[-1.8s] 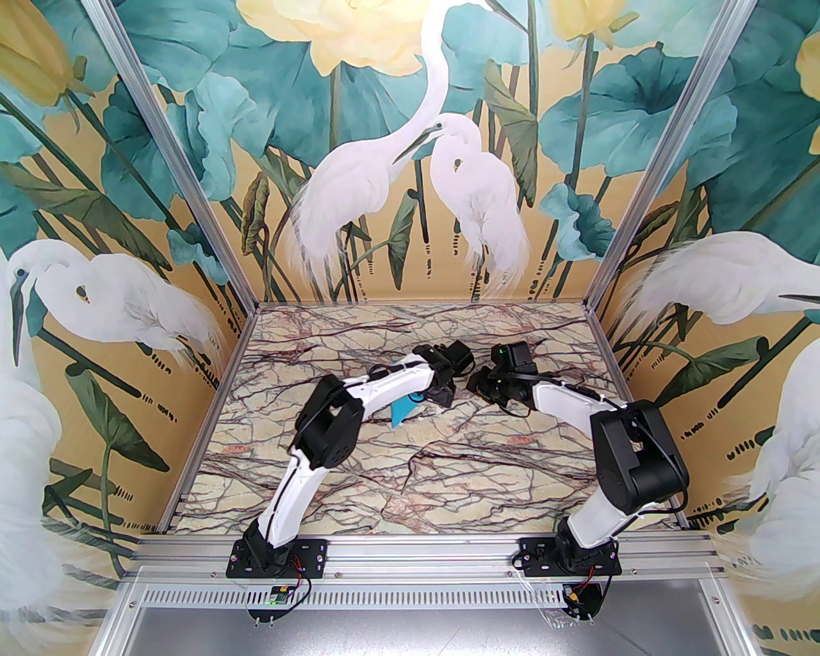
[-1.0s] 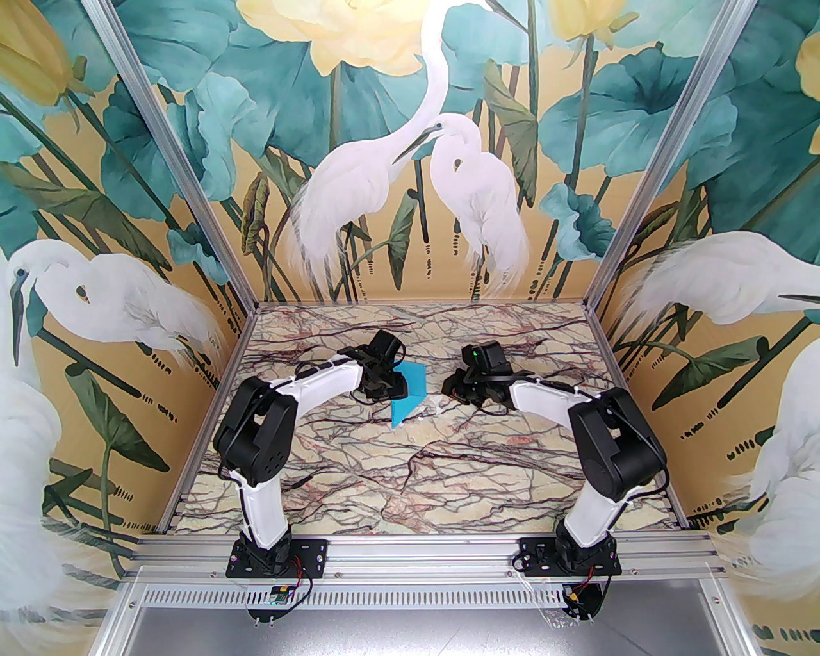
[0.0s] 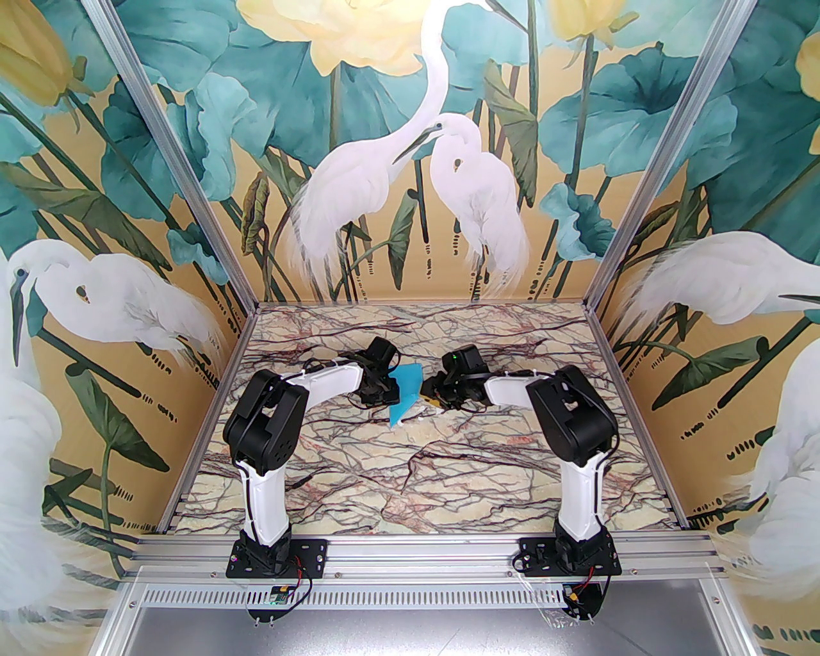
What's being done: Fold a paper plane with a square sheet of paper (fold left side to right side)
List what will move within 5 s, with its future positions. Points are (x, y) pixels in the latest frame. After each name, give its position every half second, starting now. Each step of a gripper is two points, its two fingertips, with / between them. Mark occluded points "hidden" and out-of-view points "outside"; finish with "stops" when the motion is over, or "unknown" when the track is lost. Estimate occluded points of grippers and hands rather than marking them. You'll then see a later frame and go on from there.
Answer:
left gripper: (396, 404)/(397, 400) (396, 404)/(397, 400) (400, 405)/(401, 401) (404, 406)/(405, 402) (409, 416)/(410, 413) (410, 415)/(411, 411) (408, 420)/(410, 416) (406, 424)/(408, 421) (405, 398)/(406, 395) stops

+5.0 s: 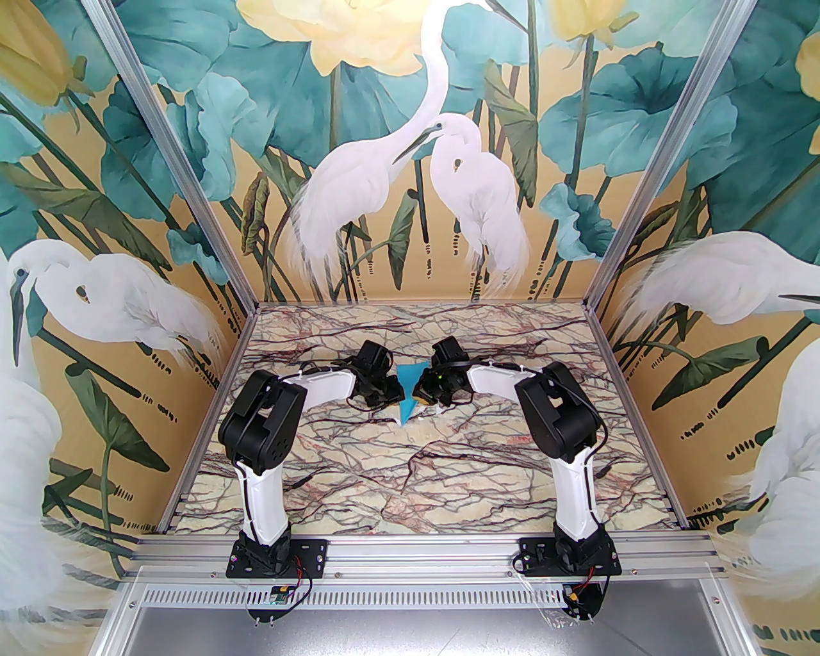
right gripper: (414, 398)/(414, 395) (414, 398)/(414, 395) (417, 397)/(417, 393) (423, 394)/(422, 390) (428, 391)/(427, 386) (434, 393)/(433, 388) (435, 395)/(435, 390) (430, 394)/(428, 385) (423, 393)/(418, 383) stops

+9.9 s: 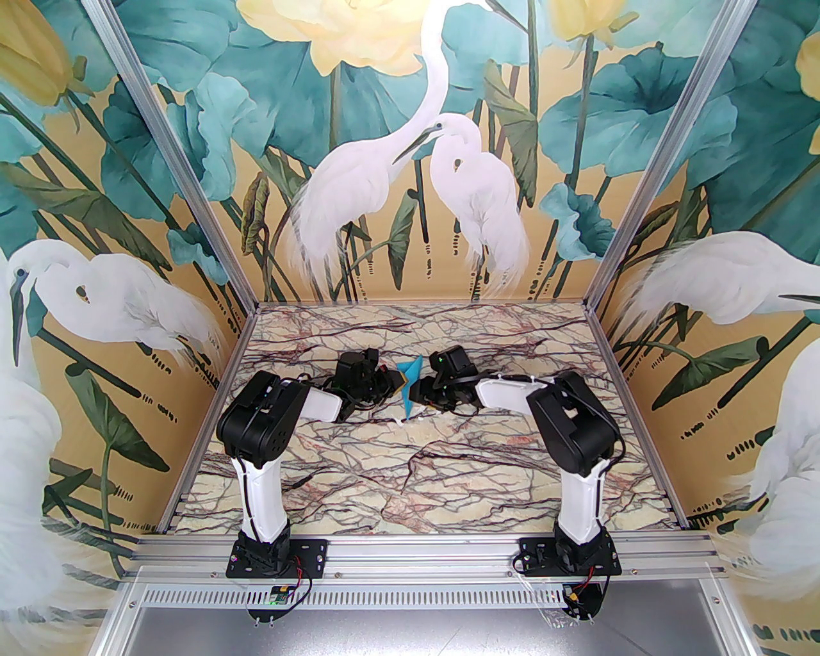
right gripper: (413, 402)/(410, 397) (411, 410)/(409, 405) (410, 418)/(407, 413) (410, 419)/(407, 413) (409, 420)/(407, 413) (409, 420)/(406, 414) (409, 420)/(406, 414) (418, 417)/(416, 410) (420, 404)/(415, 393) (417, 403)/(410, 393) (416, 408)/(408, 397)

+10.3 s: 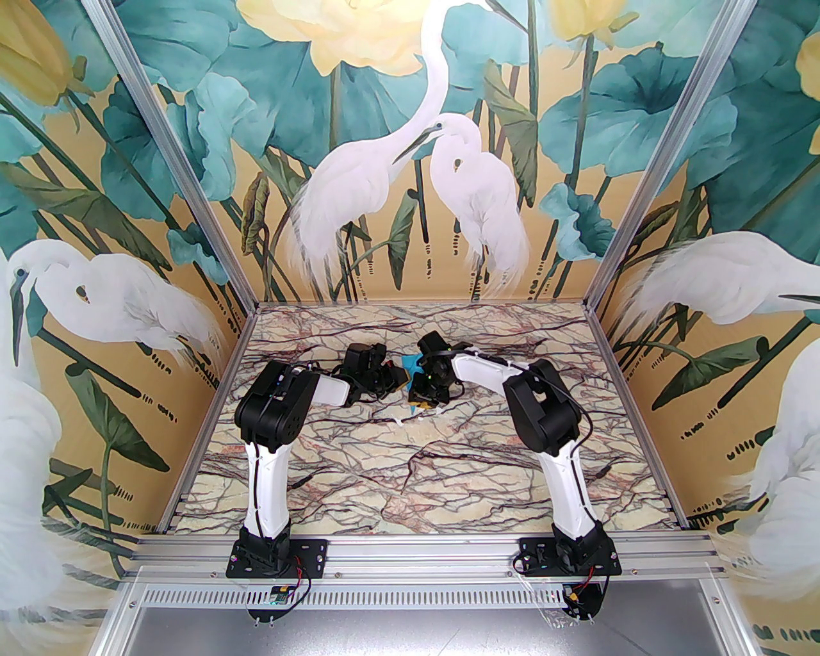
right gripper: (413, 406)/(409, 400) (416, 407)/(413, 402) (419, 407)/(416, 402) (416, 407)/(414, 401) (416, 409)/(413, 402) (416, 411)/(413, 403) (416, 411)/(412, 404) (419, 406)/(416, 400) (425, 397)/(423, 391) (426, 387)/(424, 381) (428, 377)/(425, 372)

